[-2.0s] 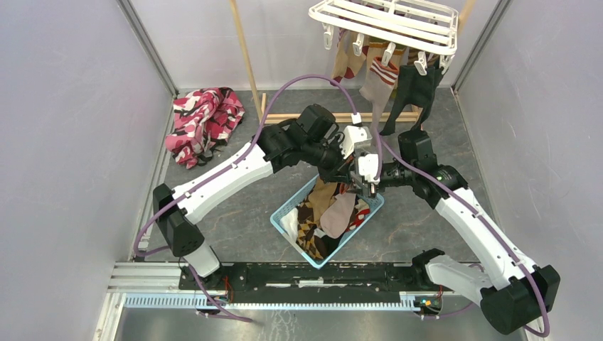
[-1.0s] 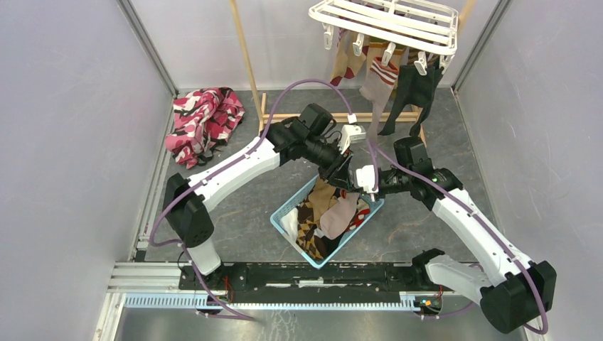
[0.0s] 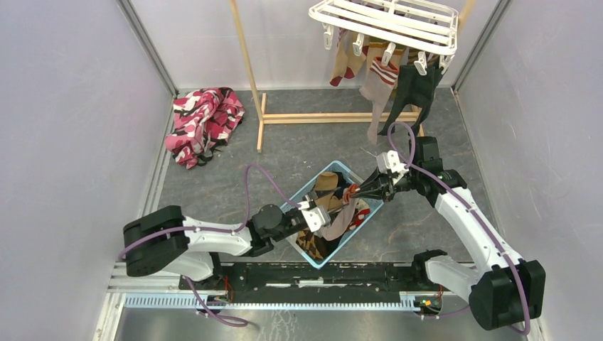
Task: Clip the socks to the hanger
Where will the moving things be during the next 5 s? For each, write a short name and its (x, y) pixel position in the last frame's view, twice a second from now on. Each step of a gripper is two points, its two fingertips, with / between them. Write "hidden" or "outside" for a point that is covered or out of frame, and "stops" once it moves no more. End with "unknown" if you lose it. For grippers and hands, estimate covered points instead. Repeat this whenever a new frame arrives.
taupe sock with striped cuff: (340, 214) (339, 214) (340, 215) (342, 216) (344, 215) (344, 215) (343, 214) (341, 213) (341, 212) (341, 211) (350, 171)
robot's left gripper: (342, 188)/(349, 202) (346, 193)/(346, 193) (346, 194)/(346, 194) (352, 197)/(352, 197) (336, 196)/(339, 220) (346, 196)/(350, 212) (352, 193)/(352, 194) (346, 187)/(346, 187) (346, 188)/(346, 188) (340, 179)/(343, 185) (313, 122)/(326, 143)
robot's right gripper: (350, 194)/(350, 194) (351, 195)/(350, 190) (356, 213)/(351, 189) (353, 196)/(353, 196) (354, 196)/(354, 196) (353, 194)/(353, 194) (353, 195)/(353, 195) (354, 200)/(352, 193) (354, 195)/(353, 192) (354, 191)/(354, 191) (358, 152)/(358, 152)

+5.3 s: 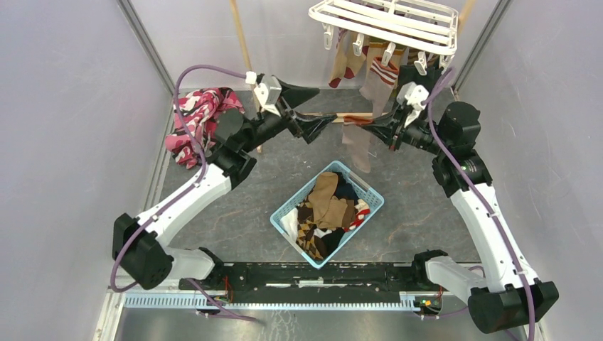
taupe sock with striped cuff: (357, 142) (364, 117) (369, 116) (377, 109) (371, 112) stops
robot's left gripper: (319, 90)/(335, 113) (324, 59)/(341, 81) (337, 45)/(347, 72) (346, 30)/(356, 57) (352, 30)/(361, 55) (356, 27)/(363, 49) (355, 28)/(360, 46) (351, 27)/(354, 45) (352, 30)/(354, 46) stops
robot's right gripper: (363, 123)/(363, 123) (376, 98)/(376, 98) (381, 94)/(381, 94) (386, 90)/(386, 90) stops

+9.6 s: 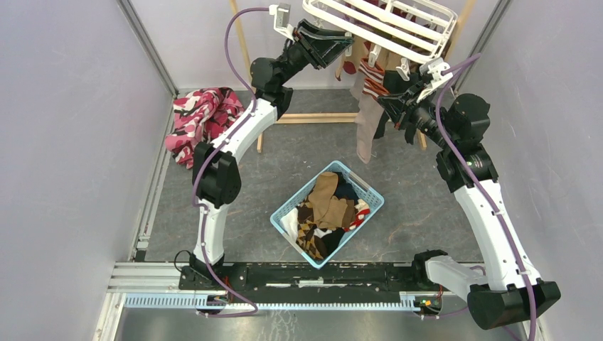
taupe sock with striped cuff: (368, 116) (368, 116) (362, 112) (354, 105) (351, 101) (350, 99) (349, 98) (352, 97) (348, 99) (349, 100) (347, 104)
robot's right gripper: (380, 96)/(380, 96) (380, 97)/(380, 97) (372, 88)/(372, 88) (355, 89)/(355, 89) (360, 79)/(360, 79) (359, 76)/(359, 76) (354, 77)/(354, 77) (358, 71)/(358, 71) (358, 70)/(358, 70) (358, 79)/(358, 79) (357, 76)/(357, 76)

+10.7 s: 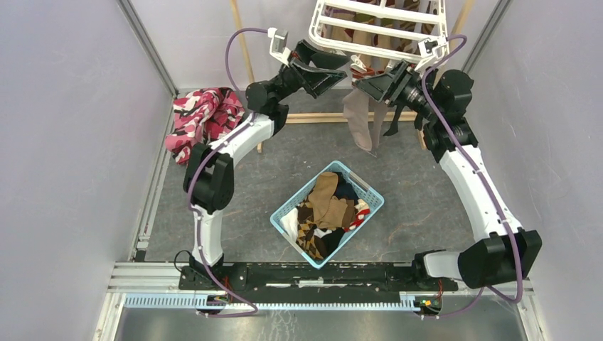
taupe sock with striped cuff: (358, 108) (347, 89) (338, 92) (333, 85) (331, 82) (335, 83) (335, 85) stops
robot's left gripper: (347, 58)/(345, 72) (337, 78)/(337, 89) (319, 113)/(322, 126) (290, 157)/(300, 171) (281, 189)/(290, 196) (282, 192)/(290, 196) (275, 175)/(288, 185) (271, 181)/(285, 194) (266, 178)/(282, 189) stops
robot's right gripper: (357, 81)/(365, 82) (365, 118)/(379, 111) (371, 173)/(382, 144) (369, 214)/(370, 182) (372, 212)/(376, 181) (372, 197)/(377, 168) (380, 170)/(392, 141) (380, 159)/(396, 131) (389, 137)/(405, 123) (368, 133)/(382, 120) (385, 112)/(386, 112)

